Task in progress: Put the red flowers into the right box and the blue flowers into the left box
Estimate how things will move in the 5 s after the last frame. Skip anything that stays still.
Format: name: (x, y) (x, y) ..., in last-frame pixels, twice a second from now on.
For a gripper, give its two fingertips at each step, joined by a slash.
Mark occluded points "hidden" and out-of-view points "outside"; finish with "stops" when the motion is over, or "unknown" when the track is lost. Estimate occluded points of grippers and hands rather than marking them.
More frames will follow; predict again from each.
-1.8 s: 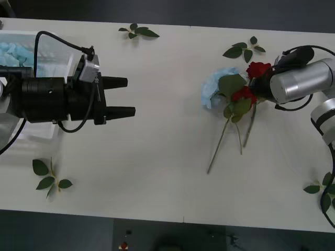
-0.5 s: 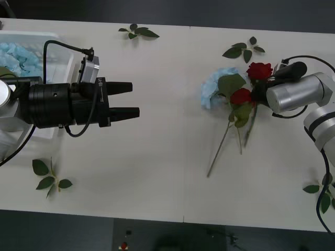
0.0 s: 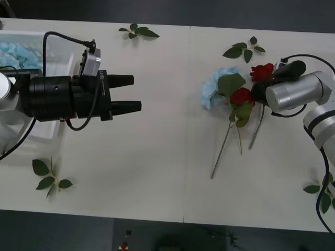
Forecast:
red rose: (261, 95) (295, 79) hidden hidden hidden hidden hidden hidden hidden hidden hidden
robot's right gripper: (262, 96)/(262, 96) (294, 81)/(294, 81) outside outside outside outside (319, 104)/outside (257, 111)/(283, 128) (233, 106)/(256, 123) (230, 104)/(252, 121) (222, 112)/(245, 127)

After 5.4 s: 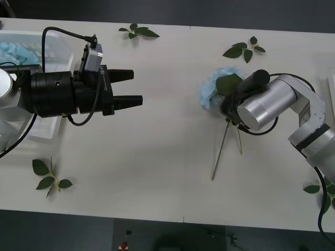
red rose with leaves: (236, 117) (234, 115) (237, 110) (236, 106) (236, 106) (236, 106) (236, 106) (237, 109) (240, 105) (250, 98) (249, 95)
blue hydrangea: (224, 95) (235, 93) (237, 89) (234, 87) (234, 87) (234, 87) (234, 87) (237, 89) (240, 85) (249, 74) (245, 71)
robot's right gripper: (228, 112)/(235, 117) (232, 114)/(232, 115) (234, 107)/(235, 107) (229, 99)/(247, 112) (228, 99)/(248, 112) (227, 101)/(243, 113) (229, 105)/(239, 111) (234, 110)/(236, 111) (235, 108)/(235, 108) (246, 100)/(246, 100) (244, 93)/(250, 96)

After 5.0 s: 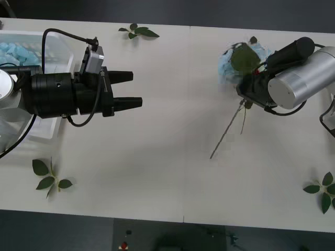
red rose with leaves: (249, 95) (242, 107) (242, 107) (242, 106) (242, 106) (243, 106) (254, 98) (292, 74) hidden hidden hidden
blue hydrangea: (245, 71) (239, 81) stops
robot's right gripper: (244, 93)/(250, 96) (238, 88)/(264, 100) (229, 106)/(253, 120) (223, 108)/(244, 123) (226, 114)/(239, 123) (232, 119)/(232, 119) (237, 109)/(237, 110) (299, 81)/(300, 81) outside outside outside

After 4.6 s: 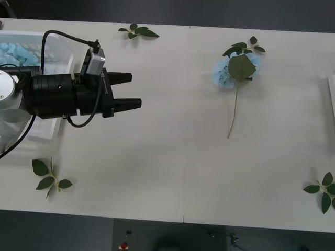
blue hydrangea: (237, 78) (237, 78) (237, 78) (237, 78) (237, 78) (237, 78) (236, 78) (235, 78) (222, 60) (210, 42) (190, 31)
robot's left gripper: (140, 101)/(132, 78) (140, 101)/(132, 78) (140, 101)/(132, 78) (140, 99)/(132, 77) (141, 94)/(133, 73) (137, 86)/(129, 65) (137, 86)/(129, 65) (137, 86)/(129, 65) (137, 86)/(129, 65) (140, 82)/(132, 62) (162, 92)/(154, 74)
robot's right gripper: outside outside outside (280, 85)/(306, 101) (227, 95)/(253, 103) (223, 89)/(248, 95) (226, 91)/(241, 95) (233, 91)/(233, 91) (228, 77)/(229, 77) (221, 61)/(221, 61) (194, 36)/(194, 36)

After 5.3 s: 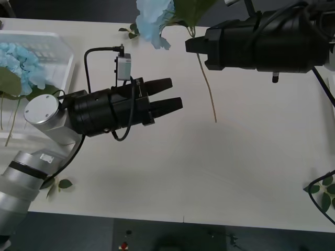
blue hydrangea: (177, 25) (164, 24) (160, 25) (149, 25) (139, 26) hidden hidden hidden (7, 73) stops
robot's left gripper: (180, 100)/(171, 83) (212, 104)/(198, 84) (211, 99)/(202, 86) (206, 92)/(206, 92) (194, 88)/(194, 88) (76, 55)/(76, 55) outside outside outside (36, 77)/(30, 66) (65, 85)/(69, 69)
robot's right gripper: (188, 43)/(188, 43) (175, 41)/(175, 41) (173, 42)/(173, 41) (173, 42)/(173, 41) (163, 50)/(178, 38) (166, 47)/(187, 31) (235, 49)/(258, 48) (311, 42)/(313, 33) outside/(329, 30) outside/(323, 42) (334, 84)/(317, 43)

